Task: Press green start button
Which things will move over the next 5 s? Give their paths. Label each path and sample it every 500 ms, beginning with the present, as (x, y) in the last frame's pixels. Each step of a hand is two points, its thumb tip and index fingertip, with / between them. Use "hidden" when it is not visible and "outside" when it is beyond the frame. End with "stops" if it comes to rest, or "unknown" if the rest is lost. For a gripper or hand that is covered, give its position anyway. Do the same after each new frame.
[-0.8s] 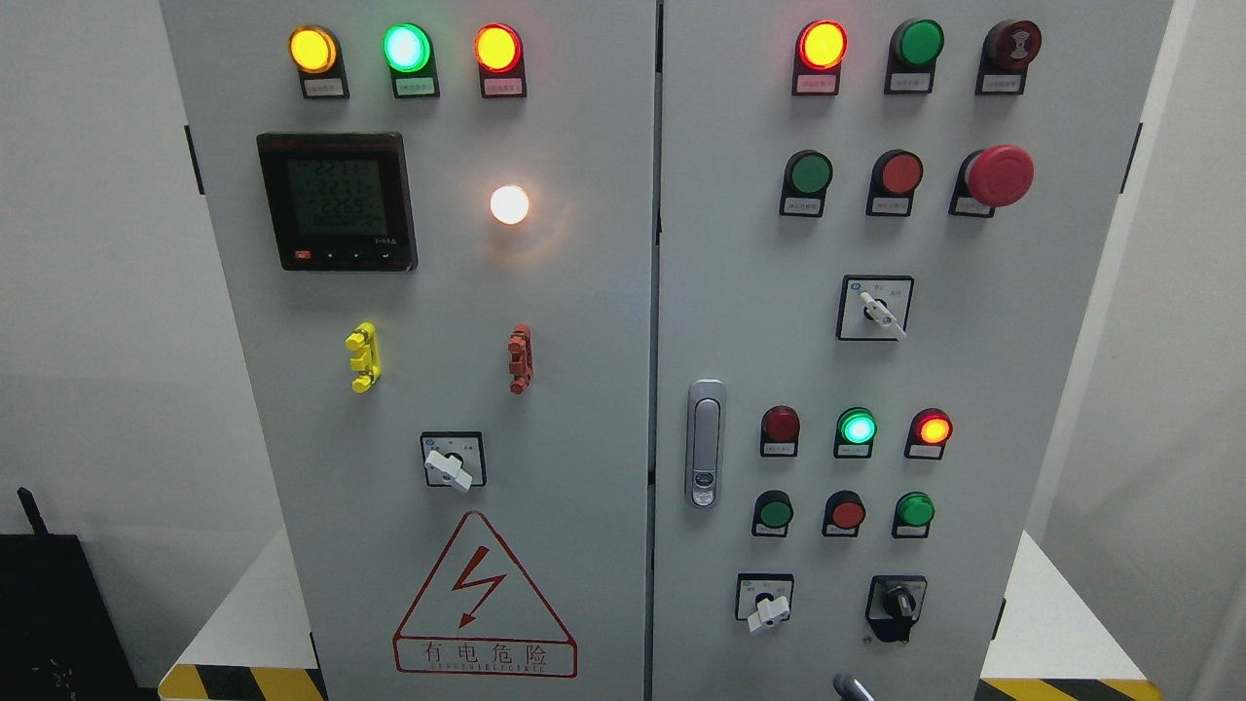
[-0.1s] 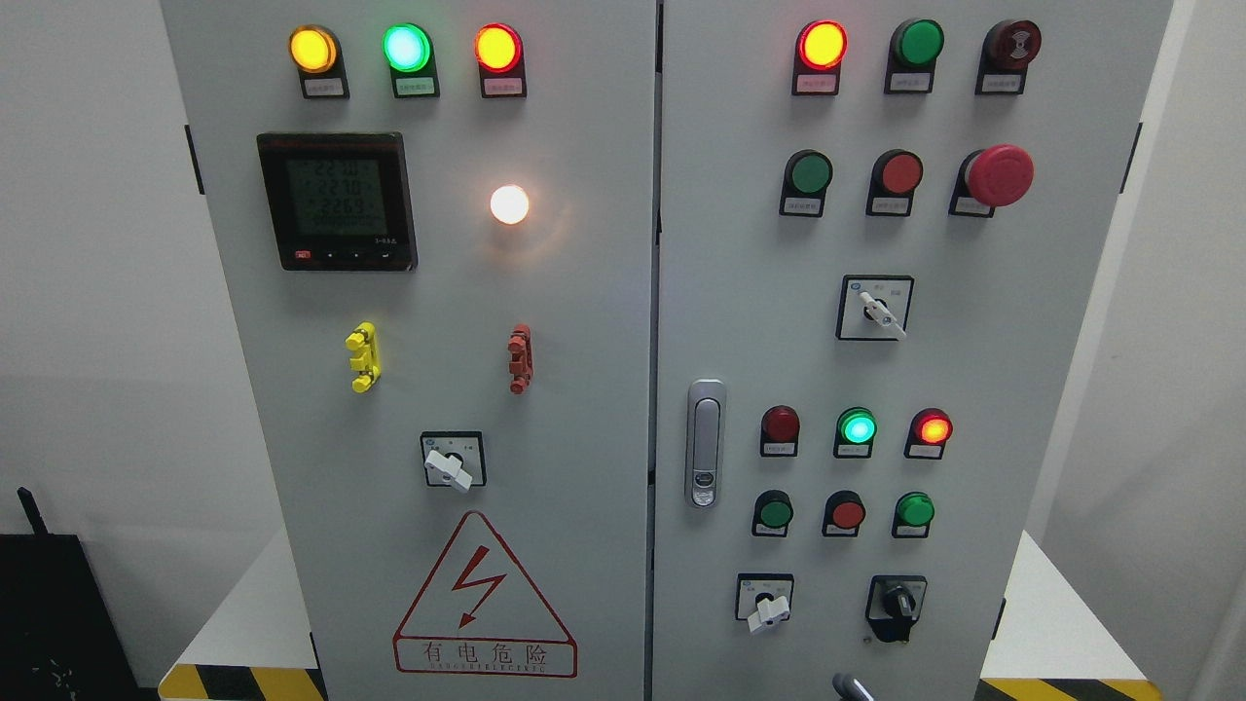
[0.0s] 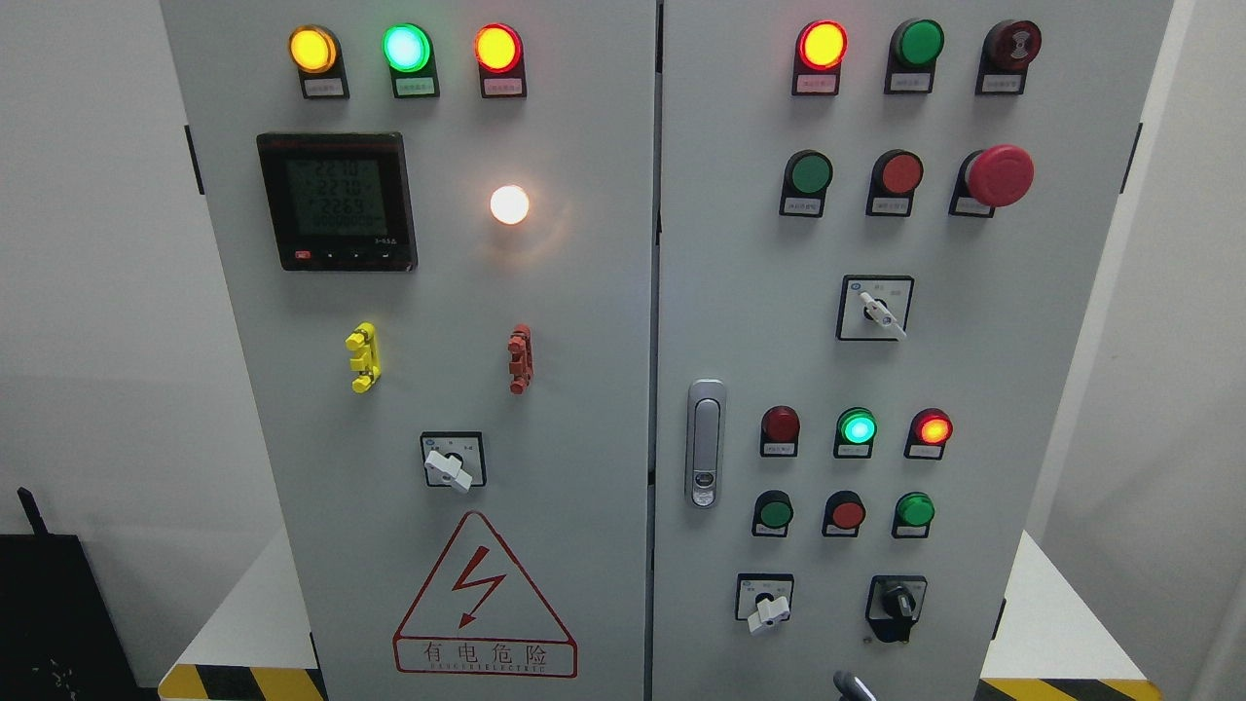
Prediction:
robot hand: (827, 699)/(839, 674) (827, 699)/(845, 637) (822, 699)/(851, 598) (807, 672)/(841, 569) (792, 643)/(831, 539) (779, 629)/(817, 525) (767, 625)/(799, 521) (755, 621)/(782, 518) (746, 617)/(771, 515) stops

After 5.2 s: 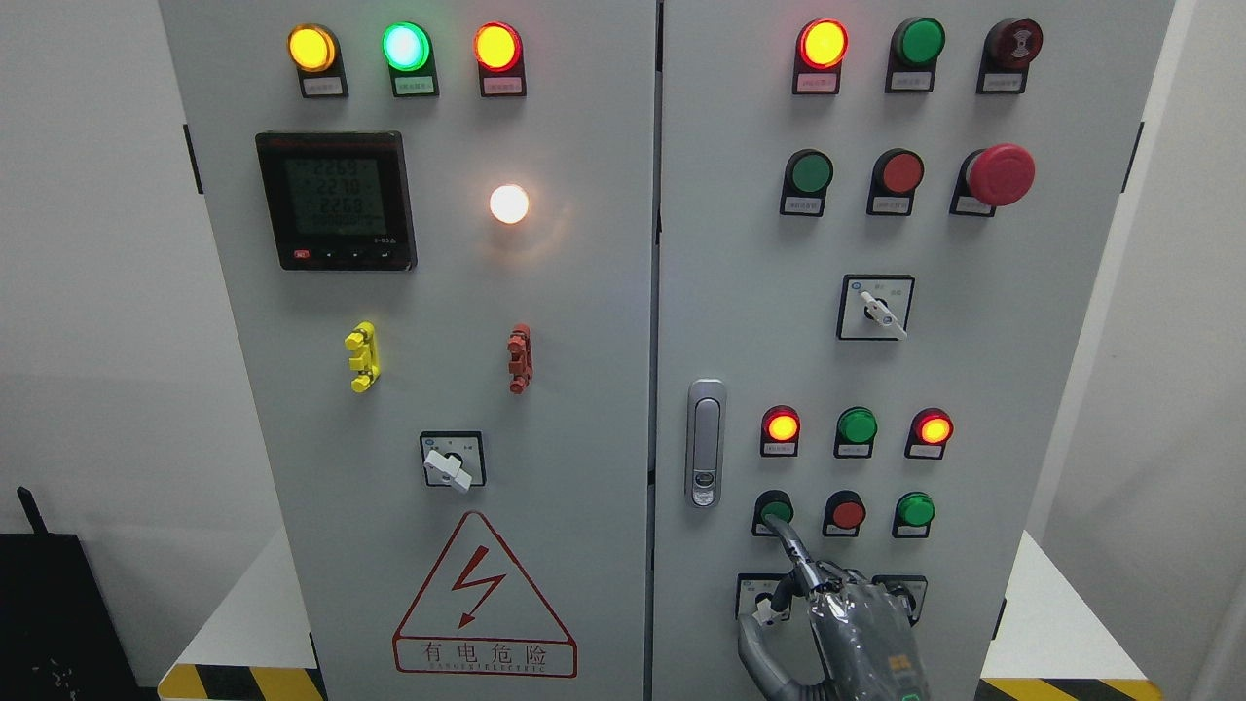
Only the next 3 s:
robot hand: (748, 619)/(769, 516) (765, 626)/(785, 529) (791, 642)/(810, 544) (819, 661)/(836, 559) (847, 680)/(862, 574) (843, 693)/(850, 579) (841, 699)/(843, 582)

